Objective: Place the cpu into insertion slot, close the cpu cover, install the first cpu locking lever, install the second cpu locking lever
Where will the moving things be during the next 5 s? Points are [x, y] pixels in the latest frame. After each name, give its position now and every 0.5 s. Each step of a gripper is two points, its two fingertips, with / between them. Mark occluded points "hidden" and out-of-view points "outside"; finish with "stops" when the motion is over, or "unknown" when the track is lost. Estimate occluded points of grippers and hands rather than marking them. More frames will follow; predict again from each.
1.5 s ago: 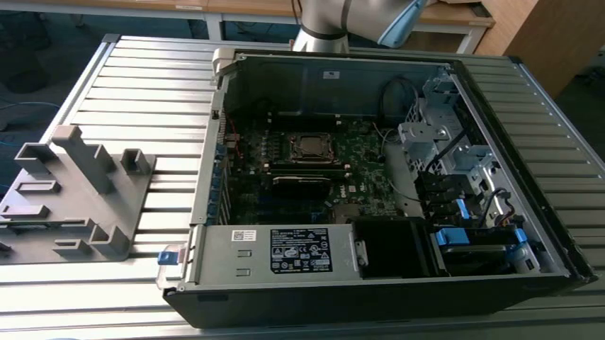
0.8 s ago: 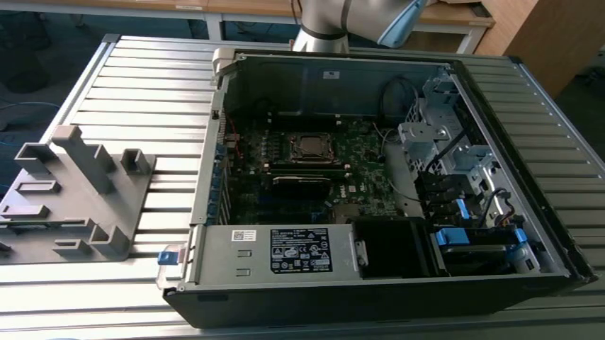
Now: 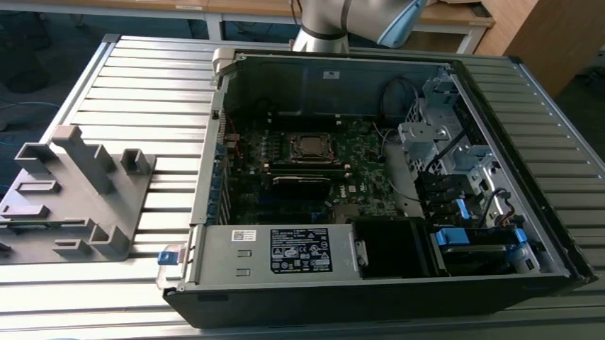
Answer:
gripper: outside outside outside outside outside outside outside outside stops

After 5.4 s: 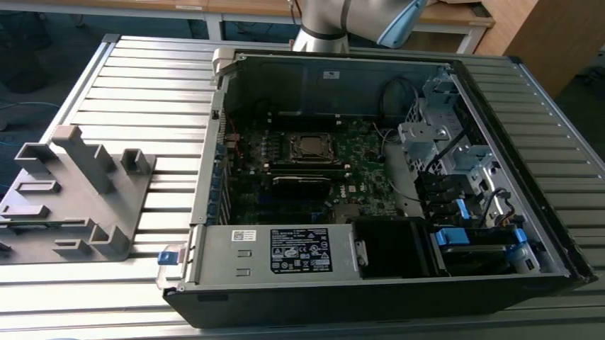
gripper: [315, 1]/[314, 1] [315, 2]/[314, 2] [314, 3]/[314, 3] [314, 7]/[314, 7] [314, 8]/[314, 7] [314, 8]/[314, 8] [314, 9]/[314, 9] [314, 10]/[314, 10] [314, 10]/[314, 10] [314, 12]/[314, 12] [315, 16]/[315, 16]

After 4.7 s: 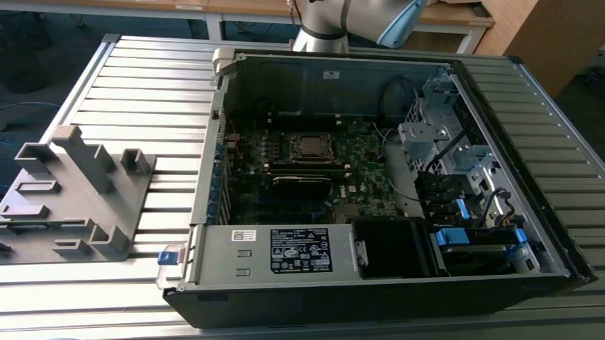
gripper: [315, 13]/[315, 13] [315, 17]/[315, 17] [315, 17]/[315, 17] [314, 12]/[314, 12] [313, 11]/[313, 11] [312, 19]/[312, 19] [312, 24]/[312, 24] [312, 24]/[312, 24] [312, 24]/[312, 24] [312, 27]/[312, 27] [311, 33]/[311, 33]

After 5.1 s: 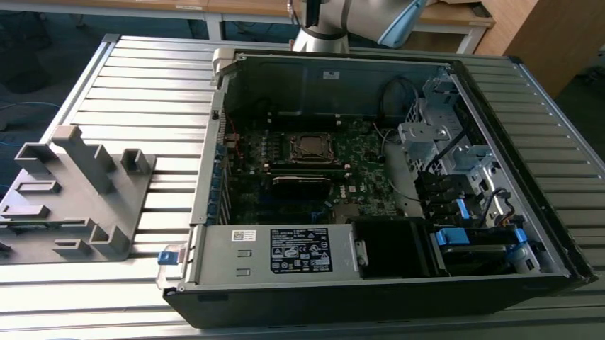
gripper: [311, 35]/[311, 35] [311, 40]/[311, 40] [311, 40]/[311, 40] [311, 40]/[311, 40] [311, 42]/[311, 42] [310, 48]/[310, 48] [310, 53]/[310, 53] [310, 53]/[310, 53] stops

